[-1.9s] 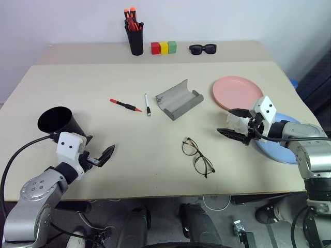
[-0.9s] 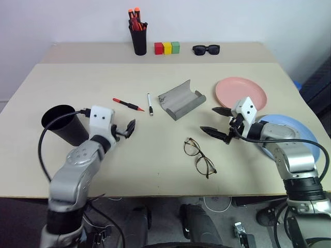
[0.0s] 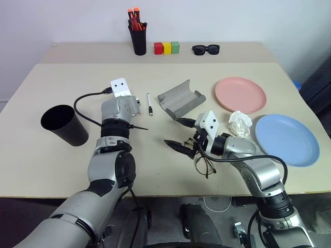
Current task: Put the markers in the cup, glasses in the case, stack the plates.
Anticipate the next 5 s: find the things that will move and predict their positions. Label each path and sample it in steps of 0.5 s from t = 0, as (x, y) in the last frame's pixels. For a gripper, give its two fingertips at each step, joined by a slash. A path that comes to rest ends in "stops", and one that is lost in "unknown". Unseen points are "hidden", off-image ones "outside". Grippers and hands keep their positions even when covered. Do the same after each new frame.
red and black marker: hidden hidden (22, 74) (25, 83) hidden (72, 123) (72, 123) (72, 123) hidden (72, 123) (72, 123)
white marker with black cap: (149, 104) (149, 104) (149, 104) (149, 104) (149, 104) (149, 104) hidden hidden (38, 58) (27, 87) (34, 91)
left gripper: (124, 104)/(131, 106) (83, 94)/(89, 96) (42, 85)/(47, 85) (29, 91)/(33, 90) (17, 103)/(49, 92) (81, 80)/(116, 75) (135, 99)/(149, 99) (138, 101)/(143, 101) (59, 73)/(65, 71) (28, 93)/(35, 90) (32, 98)/(41, 94)
right gripper: (164, 140)/(175, 120) (155, 139)/(167, 119) (145, 137)/(158, 117) (139, 134)/(152, 115) (138, 132)/(151, 113) (143, 127)/(157, 110) (164, 123)/(180, 110) (169, 123)/(186, 111) (151, 140)/(163, 120) (142, 144)/(151, 123) (142, 143)/(151, 122)

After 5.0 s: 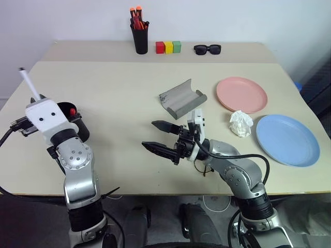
gray glasses case: (182, 100) (182, 100) (182, 100) (182, 100) (170, 109) (160, 120) (158, 121) stops
round-framed eyeglasses: (199, 157) (199, 157) (199, 157) (199, 157) (199, 157) (199, 157) (199, 157) (199, 156) (194, 146) (173, 113) (159, 123)
left gripper: (32, 98)/(41, 94) (46, 99)/(67, 93) (139, 99)/(156, 106) (179, 103)/(189, 110) (165, 116)/(168, 120) (154, 131)/(157, 140) (161, 138)/(164, 160) (162, 153)/(166, 177) (157, 147)/(163, 169) (136, 138)/(148, 153) (127, 135)/(140, 147)
right gripper: (142, 143)/(151, 122) (150, 142)/(160, 122) (189, 136)/(204, 118) (211, 136)/(229, 119) (209, 142)/(227, 125) (203, 148)/(218, 131) (198, 155)/(211, 141) (196, 154)/(207, 144) (195, 143)/(196, 141) (175, 111)/(177, 108) (160, 119)/(163, 114)

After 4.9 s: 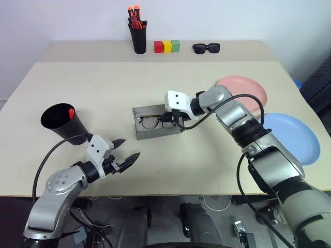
gray glasses case: (157, 121) (159, 122) (157, 122) (157, 123) (158, 126) (158, 131) stops
pink plate: (241, 95) (241, 95) (241, 95) (241, 95) (241, 95) (241, 95) (241, 95) (240, 87) (258, 97) (290, 123) (293, 135)
left gripper: (126, 139)/(140, 152) (131, 119)/(140, 125) (145, 101)/(149, 103) (153, 98)/(156, 100) (155, 109)/(158, 113) (156, 127)/(160, 134) (161, 132)/(165, 141) (165, 131)/(169, 139) (177, 131)/(182, 140) (198, 133)/(201, 142) (200, 132)/(204, 142)
right gripper: (159, 119)/(162, 115) (163, 121)/(166, 107) (172, 134)/(178, 117) (183, 140)/(192, 124) (192, 131)/(202, 118) (199, 118)/(211, 106) (213, 107)/(220, 100) (219, 100)/(222, 95) (236, 112)/(238, 107) (265, 138)/(268, 132) (256, 138)/(269, 127)

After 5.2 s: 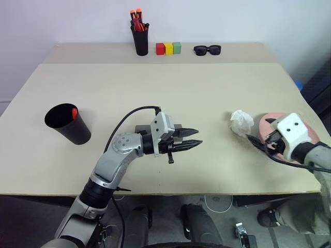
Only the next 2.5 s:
crumpled white tissue: (240, 123) (239, 123) (253, 120) (285, 136) hidden hidden
left gripper: (199, 131)/(203, 141) (193, 129)/(197, 138) (192, 127)/(196, 137) (188, 125)/(193, 134) (137, 117)/(143, 122) (116, 121)/(124, 126)
right gripper: (246, 134)/(265, 119) (232, 130)/(241, 122) (248, 126)/(257, 118) (270, 138)/(291, 124) (232, 125)/(250, 105) (215, 125)/(229, 107)

